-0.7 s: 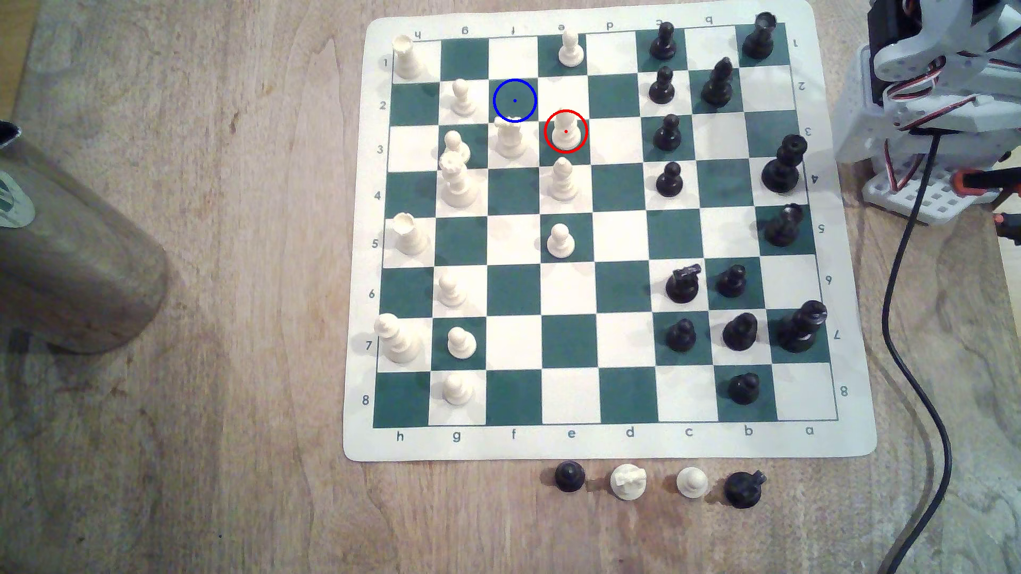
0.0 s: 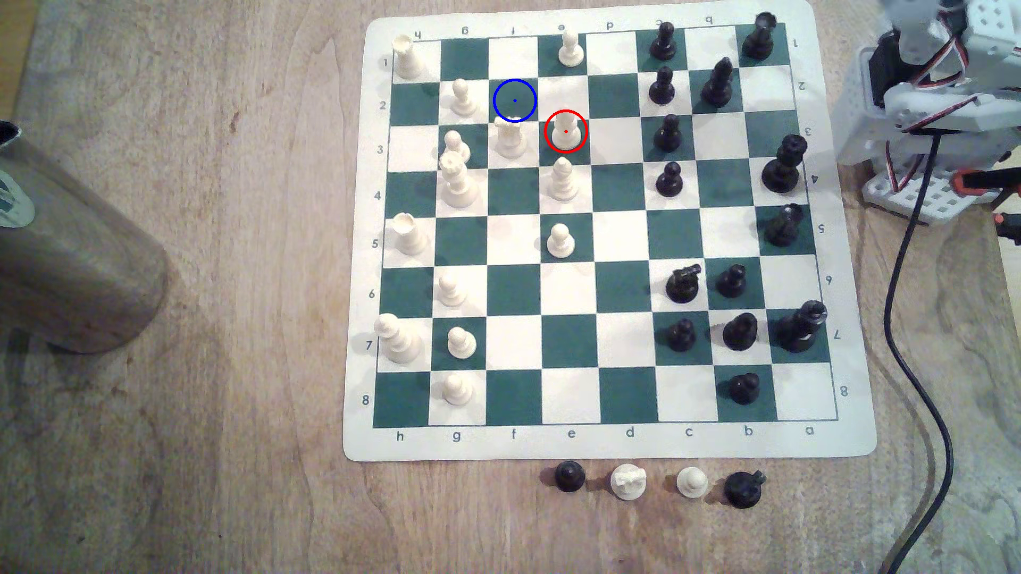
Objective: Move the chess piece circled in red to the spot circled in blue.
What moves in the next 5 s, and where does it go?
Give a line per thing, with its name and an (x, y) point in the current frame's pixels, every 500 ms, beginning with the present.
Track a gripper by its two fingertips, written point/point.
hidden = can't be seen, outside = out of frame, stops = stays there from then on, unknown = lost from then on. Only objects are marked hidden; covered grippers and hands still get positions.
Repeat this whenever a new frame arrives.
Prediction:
gripper: outside (614, 2)/(614, 2) (580, 55)/(576, 77) (577, 85)/(569, 107) (556, 106)/(548, 127) (561, 122)/(554, 143) (565, 125)/(561, 135) (553, 123)/(545, 143) (551, 114)/(545, 132) (550, 108)/(546, 118) (533, 97)/(529, 107)

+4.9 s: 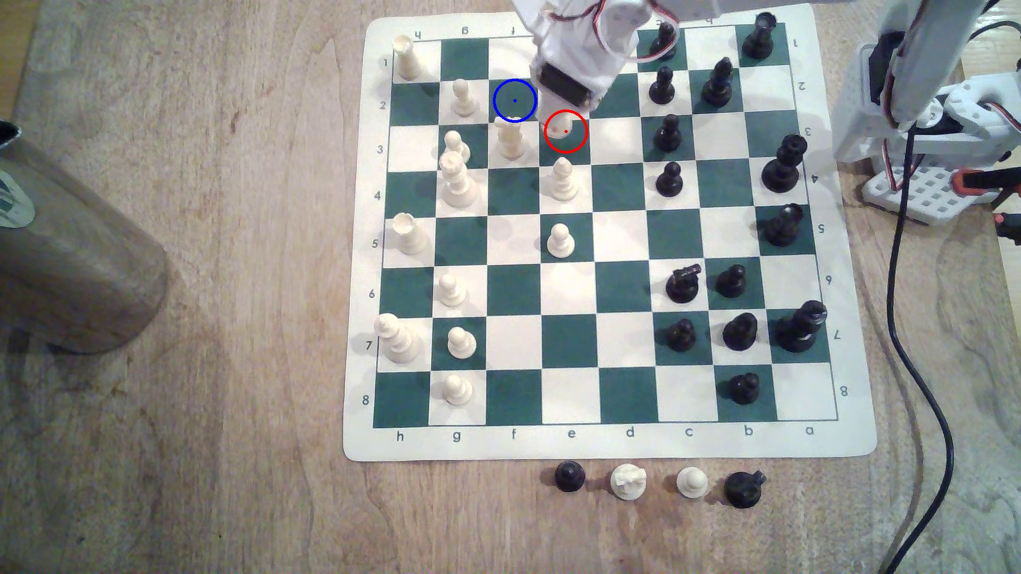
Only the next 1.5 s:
white chess piece: (562, 115) (546, 107) (531, 100) (515, 92)
gripper: (542, 104)/(538, 114) (506, 47)/(502, 57) (505, 80)/(500, 90) (505, 78)/(501, 87)

